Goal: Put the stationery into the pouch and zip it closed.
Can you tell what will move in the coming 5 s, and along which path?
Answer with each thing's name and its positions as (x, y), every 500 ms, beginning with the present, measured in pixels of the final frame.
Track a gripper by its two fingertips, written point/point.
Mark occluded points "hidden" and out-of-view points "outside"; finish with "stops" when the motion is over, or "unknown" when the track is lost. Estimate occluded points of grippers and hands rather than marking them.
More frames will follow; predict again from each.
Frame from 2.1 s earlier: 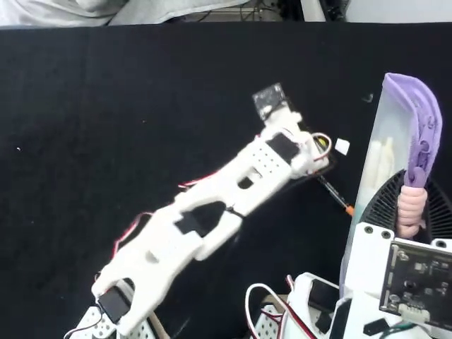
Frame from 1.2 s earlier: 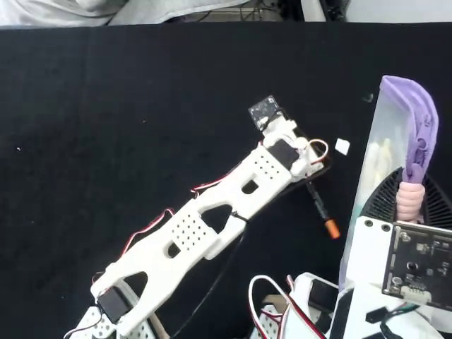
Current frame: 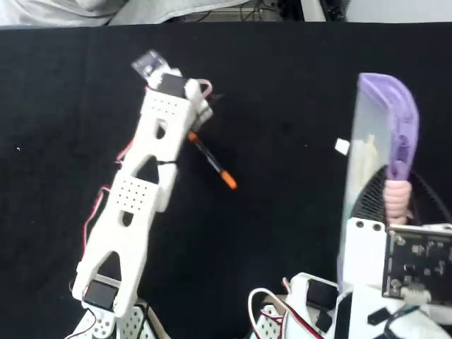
black marker with orange caps: (205, 152) (183, 95) (153, 59) (111, 53) (86, 52) (95, 61) (122, 82) (149, 104) (164, 119) (179, 134) (191, 146)
purple-trimmed mesh zipper pouch: (376, 182) (322, 176) (278, 175) (248, 180) (222, 187) (210, 189) (210, 185) (216, 186) (227, 189) (237, 192) (246, 189)
left gripper: (189, 121)/(182, 127) (164, 57)/(156, 62) (129, 14)/(120, 18) (78, 5)/(68, 8) (47, 0)/(37, 2) (60, 7)/(51, 11) (97, 27)/(87, 31) (137, 40)/(123, 46) (172, 44)/(148, 51) (207, 48)/(173, 56) (227, 50)/(188, 59)
right gripper: (387, 165)/(410, 169) (334, 160)/(358, 161) (289, 159)/(313, 155) (255, 163)/(275, 154) (229, 171)/(246, 158) (222, 178)/(239, 165) (225, 177)/(243, 164) (230, 177)/(249, 164) (236, 179)/(256, 166) (242, 181)/(263, 168) (253, 186)/(278, 172)

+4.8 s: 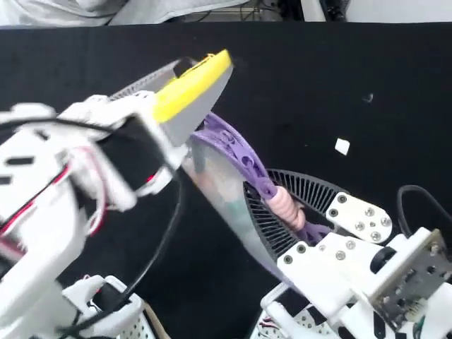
black marker with orange caps: (188, 143) (195, 149) (237, 173) (266, 193) (269, 201) (268, 202) (232, 183) (207, 188) (184, 190) (178, 189) (174, 192)
purple-trimmed mesh zipper pouch: (244, 194) (249, 182) (293, 202) (309, 207) (290, 187) (291, 191) (238, 164) (209, 170) (187, 174) (179, 172) (173, 172)
left gripper: (227, 50)/(188, 59) outside (86, 146)/(46, 140) (92, 111)/(56, 115) (102, 53)/(72, 75) (128, 62)/(99, 82) (126, 67)/(101, 86) (129, 73)/(109, 90) (136, 78)/(113, 95) (143, 81)/(103, 101) (164, 95)/(130, 108)
right gripper: (245, 182)/(267, 169) (266, 191)/(294, 176) (329, 240)/(374, 234) (346, 247)/(392, 245) (313, 206)/(346, 202) (315, 215)/(350, 212) (246, 164)/(266, 156) (212, 169)/(229, 157) (184, 168)/(198, 156) (169, 161)/(180, 150) (163, 165)/(174, 154)

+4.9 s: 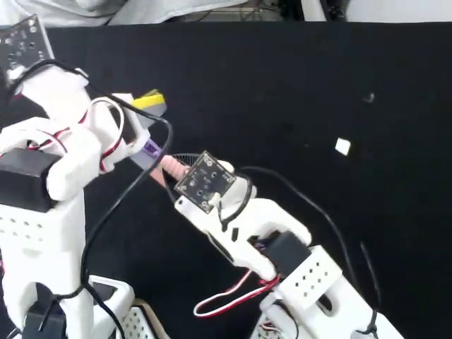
black marker with orange caps: (173, 192) (176, 190) (179, 188) hidden hidden hidden hidden (169, 194) (161, 193) (154, 192) (154, 191)
purple-trimmed mesh zipper pouch: (173, 173) (175, 170) (177, 168) (177, 168) (175, 168) (175, 168) (169, 169) (159, 169) (148, 170) (140, 170) (140, 170)
left gripper: (161, 93)/(127, 106) (174, 103)/(143, 118) (187, 116)/(159, 131) (195, 134)/(172, 147) (187, 138)/(175, 145) (169, 136)/(164, 141) (131, 128)/(126, 133) (89, 121)/(83, 126) (82, 130)/(77, 135) (77, 138)/(72, 143) (78, 140)/(73, 145)
right gripper: (162, 165)/(173, 155) (166, 162)/(178, 151) (170, 159)/(182, 148) (170, 159)/(182, 148) (169, 160)/(180, 149) (168, 160)/(179, 150) (169, 162)/(179, 152) (173, 165)/(182, 153) (178, 161)/(187, 146) (178, 158)/(186, 139) (147, 155)/(153, 134)

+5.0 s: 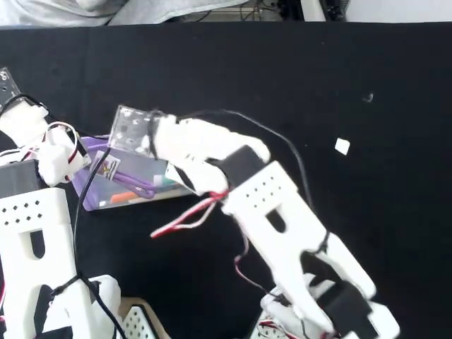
purple-trimmed mesh zipper pouch: (140, 170) (140, 172) (140, 172) (140, 173) (141, 173) (142, 173) (143, 173) (142, 174) (141, 176) (142, 178) (139, 180)
left gripper: (78, 140)/(73, 145) (74, 145)/(66, 148) (76, 145)/(69, 148) (76, 148)/(68, 152) (73, 149)/(65, 153) (69, 151)/(61, 155) (59, 159)/(52, 164) (56, 167)/(48, 171) (55, 169)/(47, 173) (53, 172)/(45, 176) (46, 179)/(39, 183)
right gripper: (147, 155)/(153, 134) (127, 157)/(129, 138) (106, 173)/(106, 152) (102, 177)/(102, 155) (110, 171)/(110, 152) (120, 165)/(120, 149) (131, 161)/(131, 146) (128, 160)/(129, 146) (124, 168)/(126, 153) (126, 170)/(127, 156) (126, 173)/(128, 160)

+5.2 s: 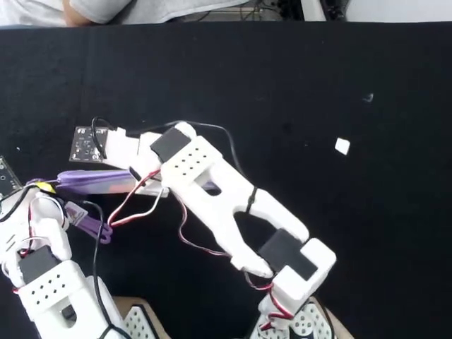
black marker with orange caps: (149, 186) (138, 186) (132, 175) (128, 169) (134, 162) (54, 170) (61, 170) hidden hidden hidden hidden
purple-trimmed mesh zipper pouch: (137, 181) (127, 180) (124, 171) (122, 162) (125, 154) (71, 182) (79, 172) (91, 168) (95, 168) stops
left gripper: (43, 183)/(36, 186) (31, 189)/(25, 193) (34, 190)/(28, 194) (33, 188)/(27, 192) (35, 185)/(29, 189) (10, 205)/(3, 209) (16, 192)/(8, 196) (22, 187)/(15, 191) (27, 187)/(20, 191) stops
right gripper: (126, 175)/(127, 162) (124, 178)/(125, 168) (141, 162)/(140, 154) (158, 147)/(156, 139) (172, 134)/(169, 123) (286, 99)/(291, 79) (251, 102)/(257, 80) (199, 119)/(202, 95) (139, 151)/(135, 126) (94, 176)/(89, 152) (78, 187)/(72, 165)

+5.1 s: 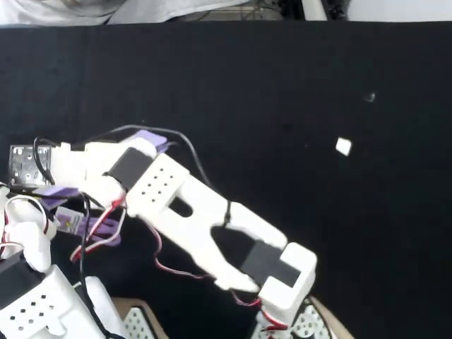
black marker with orange caps: hidden hidden hidden hidden (95, 182) (89, 176) (87, 176) (87, 179) hidden hidden hidden
purple-trimmed mesh zipper pouch: (97, 168) (97, 168) (97, 169) (104, 167) (102, 174) (103, 184) (103, 187) (103, 185) (124, 157) (138, 145) (161, 155)
left gripper: (30, 189)/(23, 193) (30, 189)/(23, 194) (30, 189)/(21, 194) (25, 199)/(7, 198) (25, 206)/(7, 205) (26, 221)/(10, 218) (31, 227)/(15, 223) (30, 214)/(20, 214) (52, 160)/(43, 164) (93, 131)/(80, 133) (132, 107)/(117, 107)
right gripper: (78, 188)/(72, 166) (81, 188)/(76, 169) (80, 186)/(76, 174) (95, 172)/(92, 163) (102, 165)/(99, 157) (110, 156)/(108, 146) (107, 161)/(108, 147) (117, 148)/(122, 134) (145, 113)/(153, 96) (189, 74)/(201, 58) (225, 141)/(239, 126)

